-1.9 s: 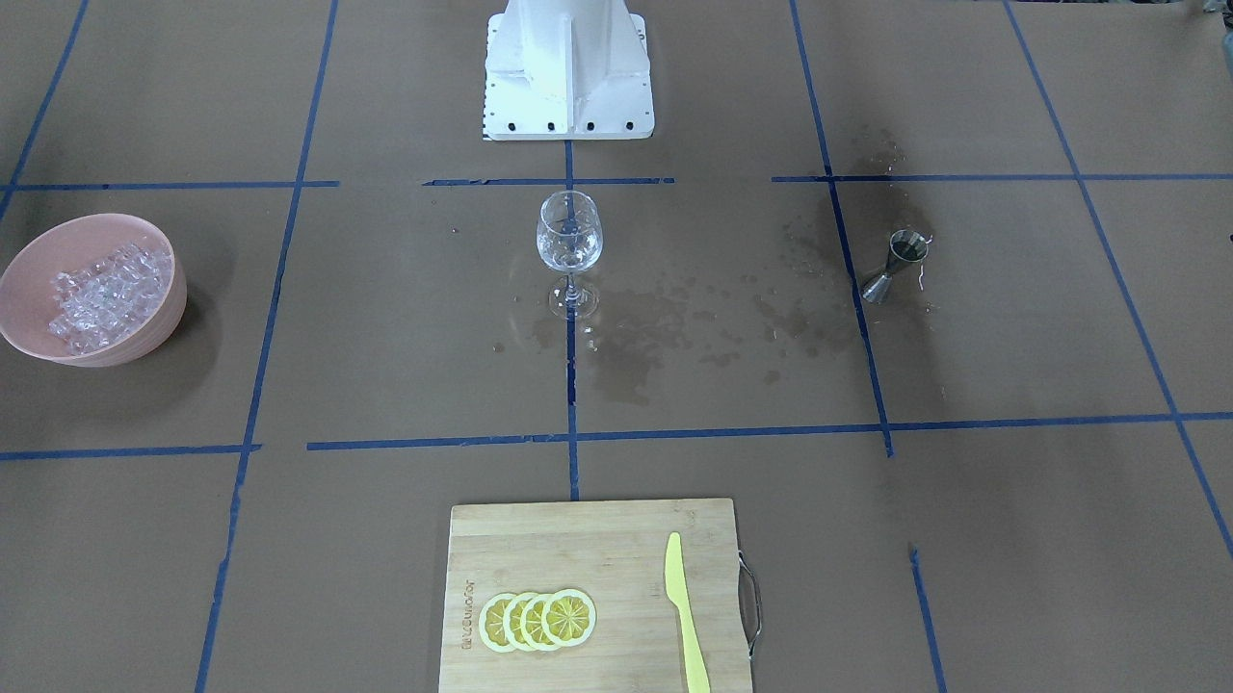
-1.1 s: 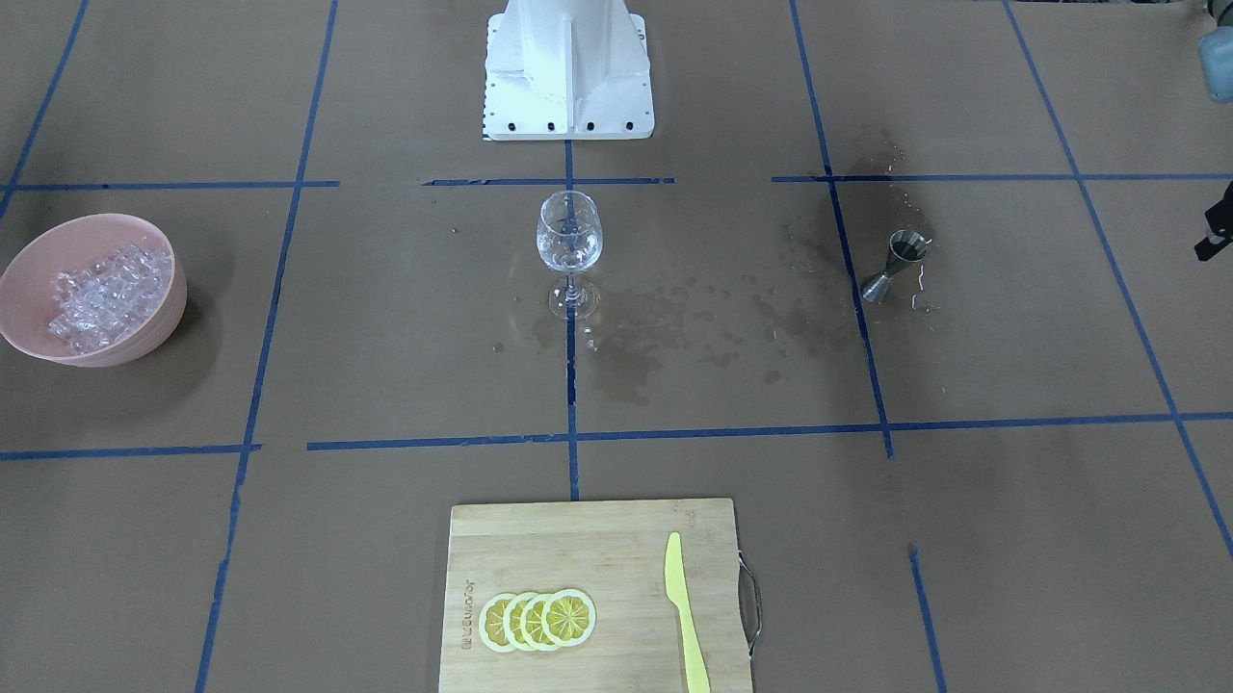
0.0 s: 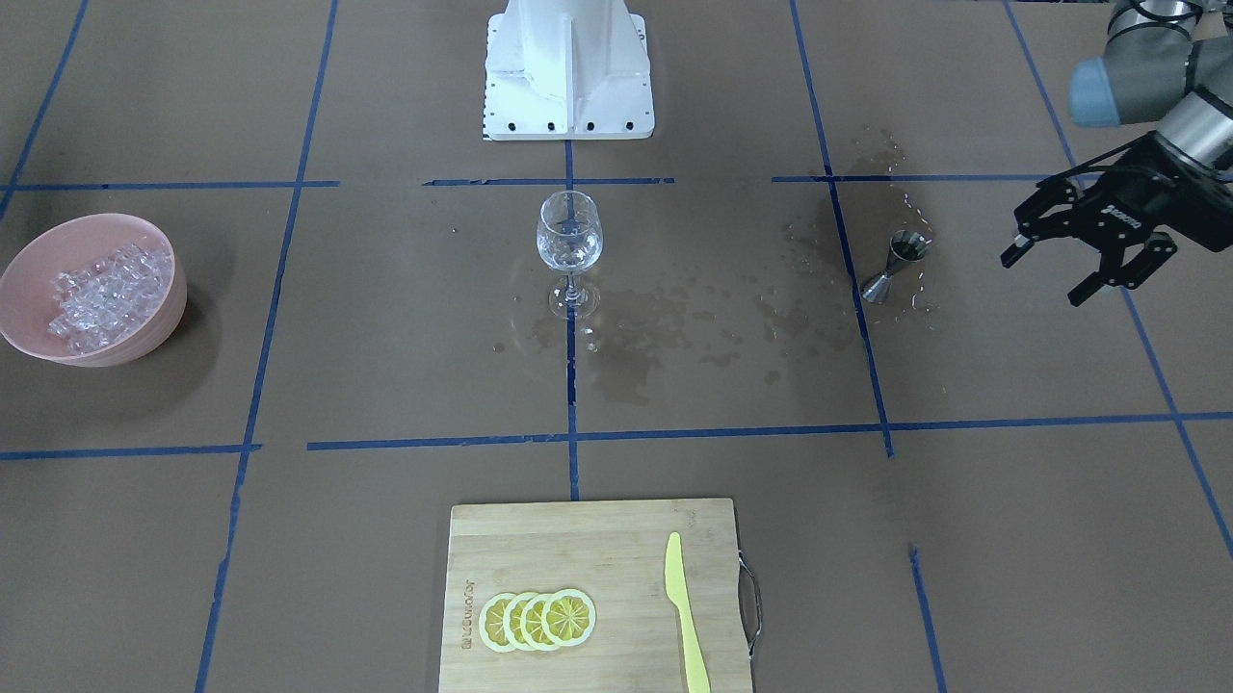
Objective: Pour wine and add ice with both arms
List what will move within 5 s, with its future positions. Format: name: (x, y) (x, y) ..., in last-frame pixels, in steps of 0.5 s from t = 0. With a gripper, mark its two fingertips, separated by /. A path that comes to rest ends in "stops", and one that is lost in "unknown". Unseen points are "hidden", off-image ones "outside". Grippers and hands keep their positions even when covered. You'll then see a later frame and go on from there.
robot's left gripper: (1071, 299)/(1008, 264) (1004, 273)/(942, 241) (962, 261)/(897, 238) (958, 244)/(891, 230) (945, 246)/(879, 234) (918, 259)/(855, 248) (909, 269)/(848, 260) (911, 274)/(854, 264) (922, 276)/(866, 268) stops

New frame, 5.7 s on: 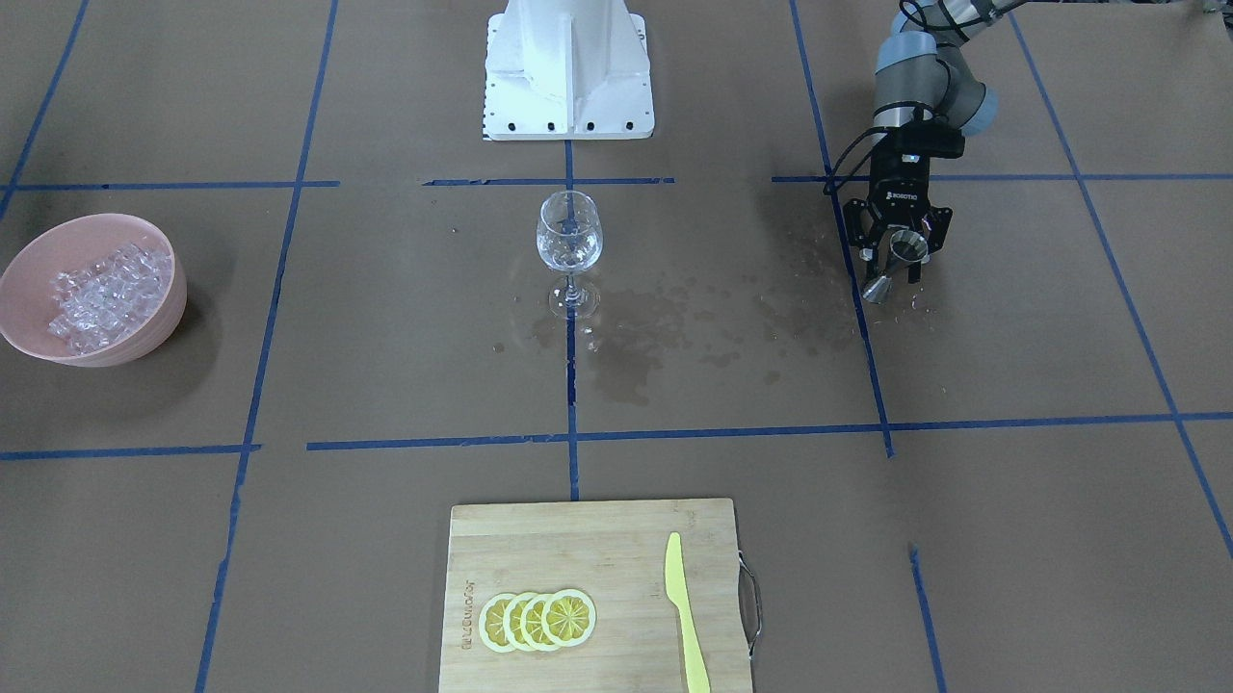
steel jigger: (896, 264) (896, 257) (852, 242) (774, 220) (711, 205) (684, 208) (657, 212) (639, 215) stops
robot's left gripper: (912, 282)/(875, 278) (902, 281)/(887, 279) (880, 260)/(865, 258) (800, 242)/(783, 239) (711, 229)/(693, 227) (672, 233)/(656, 232) (660, 233)/(646, 234) (647, 236)/(634, 238) stops

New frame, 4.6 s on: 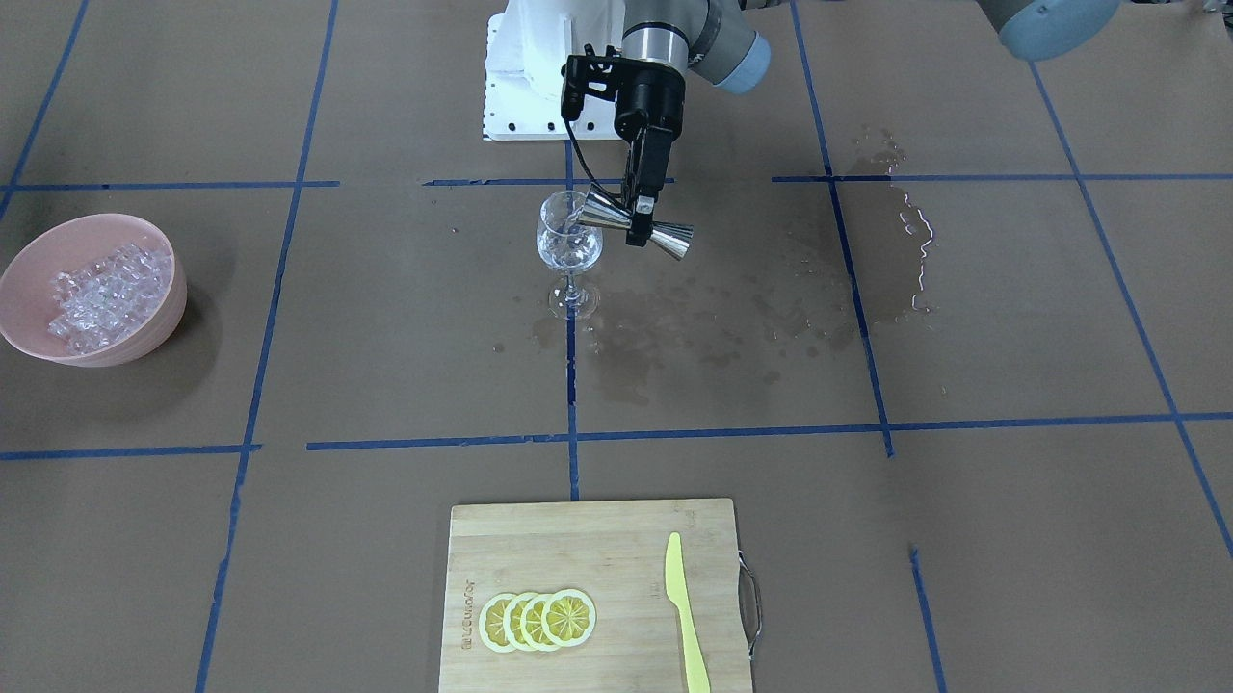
steel jigger: (638, 225) (638, 222) (638, 218) (721, 217) (838, 216) (948, 216) (1015, 219) (1009, 223) (973, 227) (961, 228) (951, 229)
robot's left gripper: (643, 237)/(639, 243) (639, 234)/(638, 241) (639, 231)/(638, 238) (687, 228)/(680, 235) (841, 228)/(825, 233) (1007, 234)/(988, 236) (1048, 239)/(1030, 239) (1016, 247)/(999, 246) (974, 248)/(958, 245) (953, 250)/(938, 246) (950, 250)/(936, 247)

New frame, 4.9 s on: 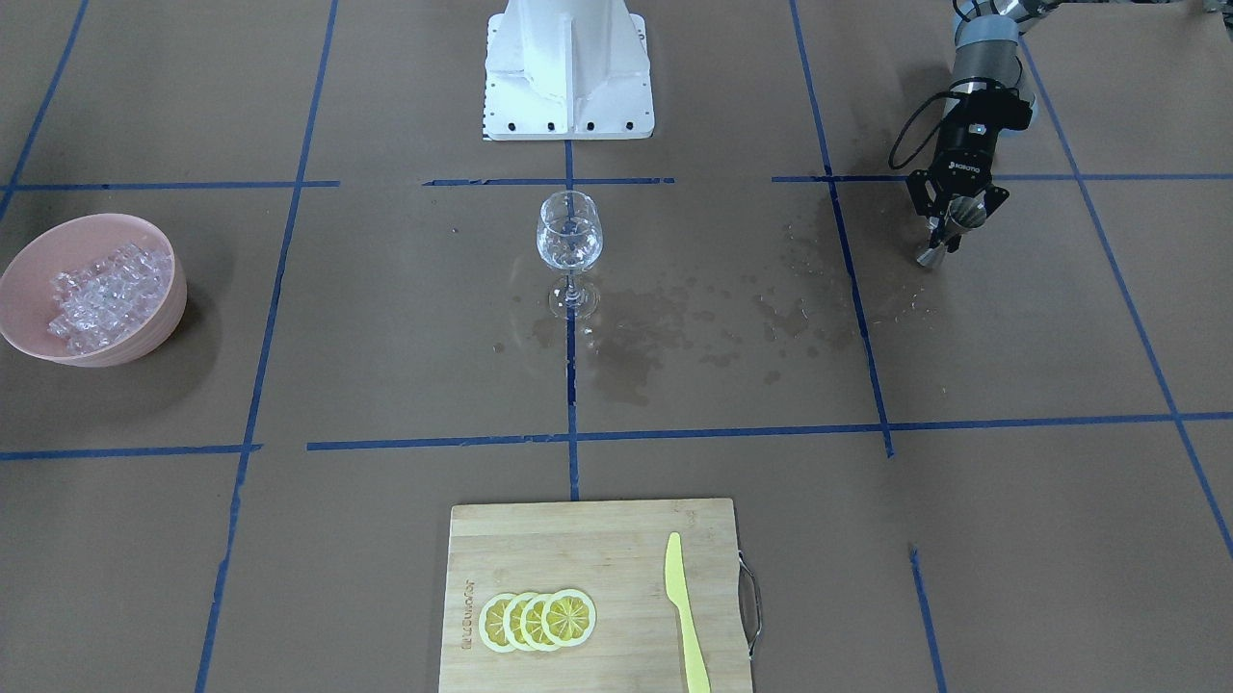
robot's left gripper: (950, 250)/(936, 247) (948, 250)/(933, 246) (962, 249)/(917, 237) (969, 242)/(908, 225) (983, 229)/(920, 211) (988, 225)/(925, 205) (998, 211)/(937, 186) (1022, 206)/(963, 179) (1076, 219)/(1013, 194) (1128, 266)/(1059, 240) (1166, 284)/(1098, 252)

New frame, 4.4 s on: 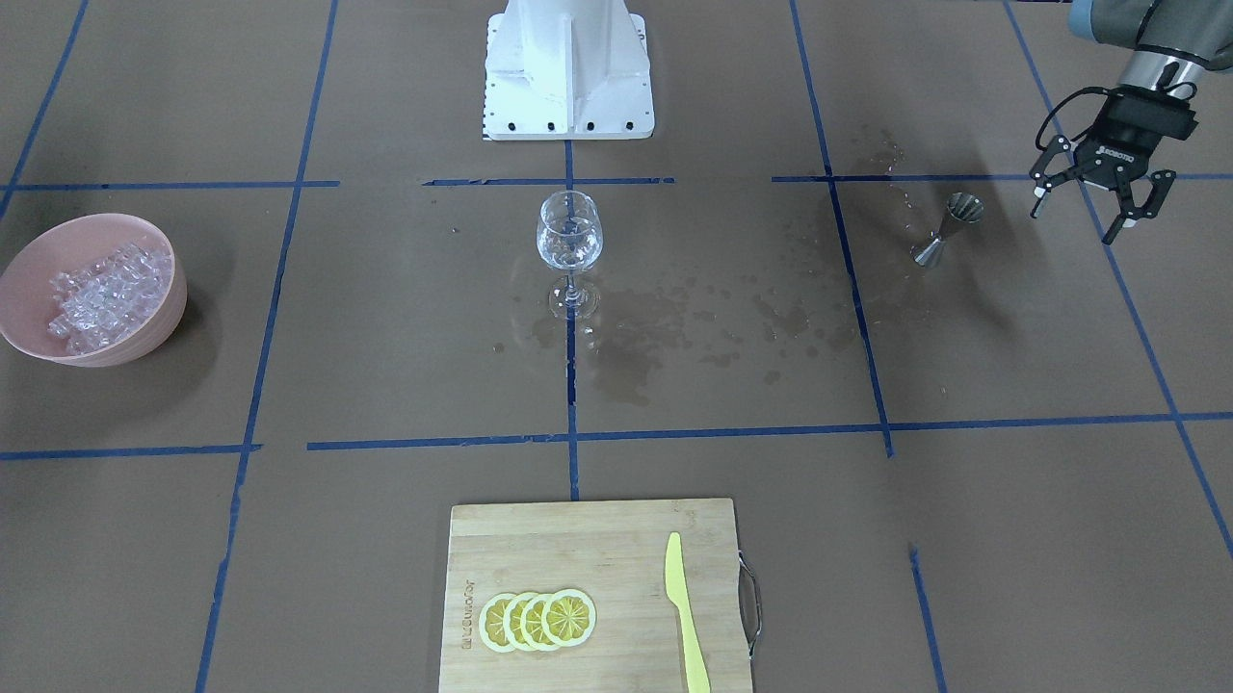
clear ice cube: (104, 296) (104, 296) (104, 296) (104, 296) (104, 296) (104, 296) (101, 295) (92, 288) (145, 278) (354, 261) (469, 244)
robot's left gripper: (1120, 260)/(1051, 235) (1164, 285)/(1095, 253) (1176, 264)/(1112, 242) (1172, 260)/(1111, 242) (1157, 258)/(1100, 241) stops
robot's right gripper: outside outside (68, 273)/outside (107, 282)/(33, 294) (136, 293)/(68, 294) (134, 294)/(79, 293) (122, 291)/(84, 290) (116, 289)/(99, 289) (113, 276)/(96, 277) (294, 270)/(277, 270) (542, 221)/(526, 220)

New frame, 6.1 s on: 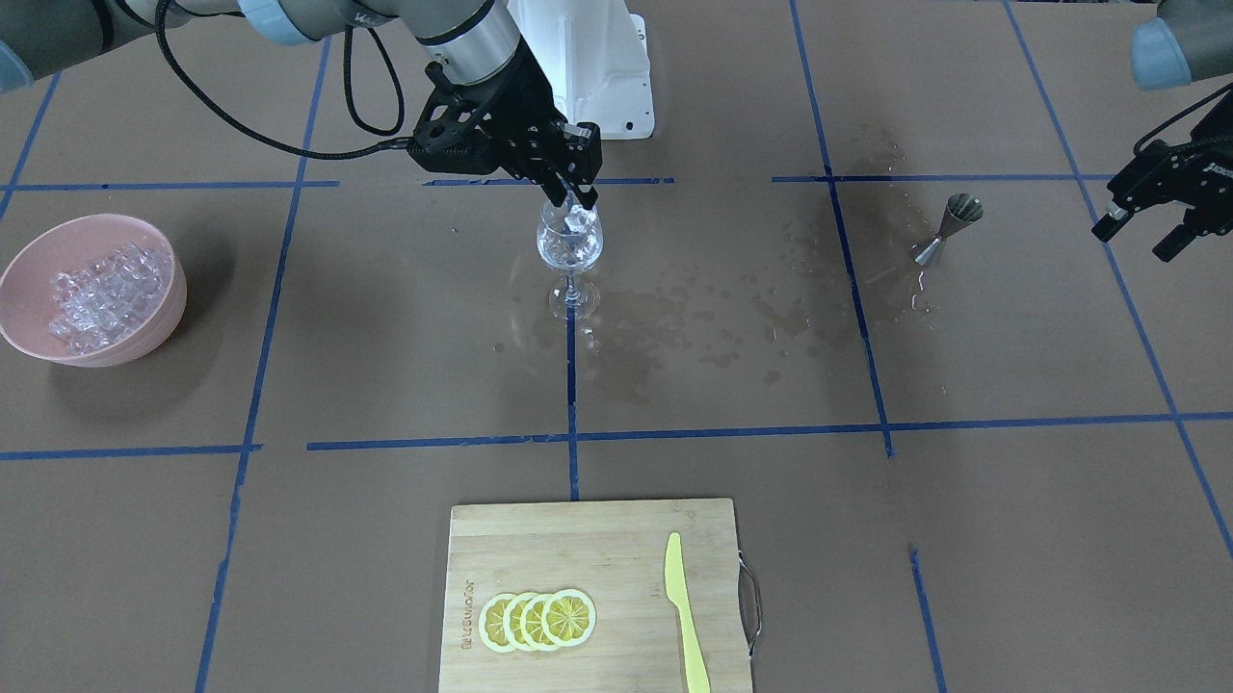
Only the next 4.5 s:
clear ice cube: (574, 204) (571, 241) stops
robot's left gripper: (1157, 257)/(1099, 238) (1157, 258)/(1100, 239) (1157, 258)/(1099, 240) (1185, 271)/(1120, 252) outside/(1167, 267) outside outside outside/(1228, 283) outside outside
robot's right gripper: (585, 201)/(569, 200) (582, 203)/(524, 198) (396, 262)/(331, 257) (132, 314)/(54, 315) outside outside outside stops

